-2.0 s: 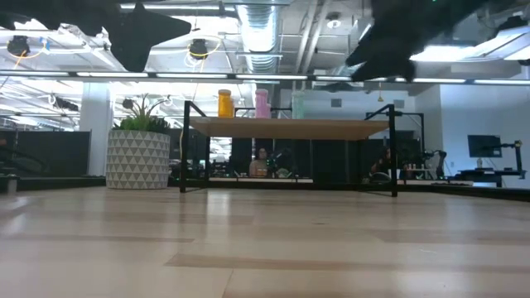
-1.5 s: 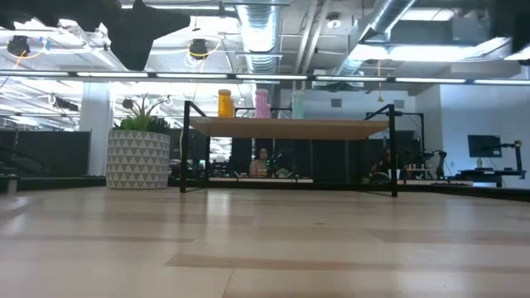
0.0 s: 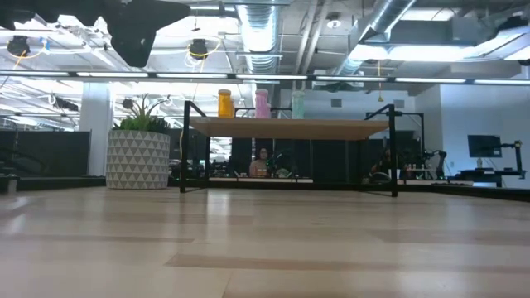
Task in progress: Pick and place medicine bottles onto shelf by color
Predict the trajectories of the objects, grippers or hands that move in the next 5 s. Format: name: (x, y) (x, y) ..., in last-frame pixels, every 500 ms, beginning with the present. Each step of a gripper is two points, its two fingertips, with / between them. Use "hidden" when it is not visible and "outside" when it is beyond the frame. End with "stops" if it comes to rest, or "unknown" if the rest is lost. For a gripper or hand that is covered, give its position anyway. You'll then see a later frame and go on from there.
orange medicine bottle: hidden hidden hidden hidden (417, 114) (349, 82) (338, 83) (337, 103) (328, 112) stops
robot's left gripper: (187, 8)/outside (187, 8)/outside outside outside outside (164, 15)/outside (179, 23)/outside (189, 45)/(176, 22) (189, 53)/(177, 30) stops
robot's right gripper: outside outside outside outside (443, 90)/(442, 112) (348, 62)/(356, 74) (341, 77)/(351, 83) (334, 98)/(342, 102) (328, 107)/(337, 112) (324, 103)/(334, 110) (324, 103)/(333, 109)

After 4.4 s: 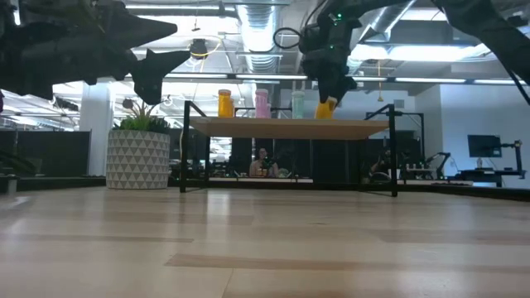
orange medicine bottle: (325, 110) (326, 110) (326, 110) (326, 110) (333, 103) (339, 95) (344, 92) (341, 102) (336, 110) stops
robot's left gripper: (189, 53)/(177, 31) (189, 52)/(176, 29) (189, 52)/(176, 29) (189, 52)/(176, 29) (189, 50)/(175, 27) (188, 49)/(174, 25) (189, 47)/(175, 23) (200, 42)/(187, 17) (200, 46)/(187, 22) stops
robot's right gripper: (325, 103)/(334, 110) (324, 103)/(333, 109) (325, 104)/(334, 110) (324, 104)/(335, 110) (324, 104)/(335, 110) (323, 98)/(333, 104) (345, 83)/(355, 91) (344, 101)/(355, 107) (331, 109)/(343, 115) stops

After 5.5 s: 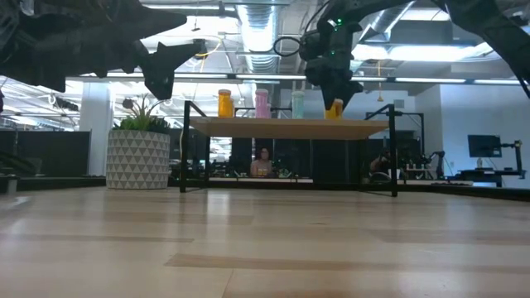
robot's left gripper: (200, 46)/(186, 22) (200, 46)/(186, 21) (200, 46)/(186, 22) (200, 26)/outside outside outside outside outside outside outside outside
robot's right gripper: (331, 110)/(342, 116) (330, 110)/(342, 116) (330, 99)/(346, 108) (328, 20)/(340, 40) outside outside outside outside outside outside outside

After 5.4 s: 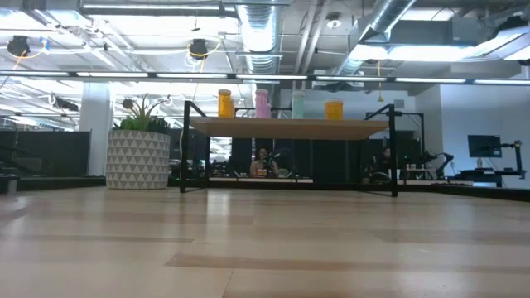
orange medicine bottle: hidden hidden (4, 45) (99, 22) (172, 6) (178, 6) (182, 6) (184, 4) (187, 13) (264, 27) (326, 49)
robot's right gripper: outside outside/(312, 8) outside/(330, 19) outside/(326, 9) outside/(269, 1) outside/(195, 21) outside/(192, 20) outside/(189, 17) outside/(190, 21) (237, 17)/(249, 32) (319, 61)/(333, 67)

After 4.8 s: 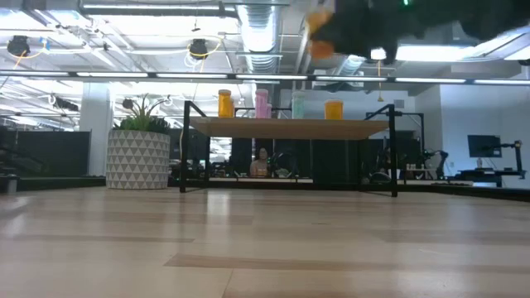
orange medicine bottle: (320, 35) (333, 69) (342, 96) (343, 105) (341, 105) (338, 105) stops
robot's left gripper: outside outside outside outside outside outside outside outside outside outside (103, 5)/(103, 5)
robot's right gripper: (310, 38)/(322, 48) (325, 79)/(340, 82) (331, 98)/(346, 101) (332, 113)/(348, 117) (329, 117)/(348, 121) (323, 112)/(346, 117) (338, 95)/(361, 102) (360, 21)/(361, 42) outside outside (435, 42)/(435, 42)

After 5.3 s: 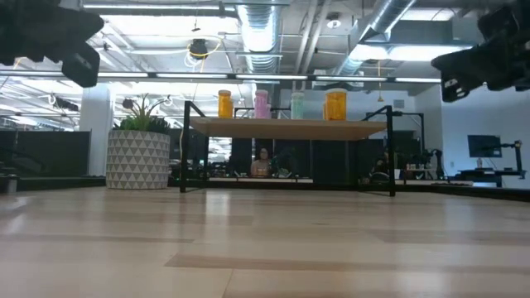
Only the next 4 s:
robot's left gripper: (99, 22)/(99, 22) (85, 39)/(85, 39) (89, 47)/(89, 47) stops
robot's right gripper: (436, 60)/(436, 60) (438, 67)/(434, 70) stops

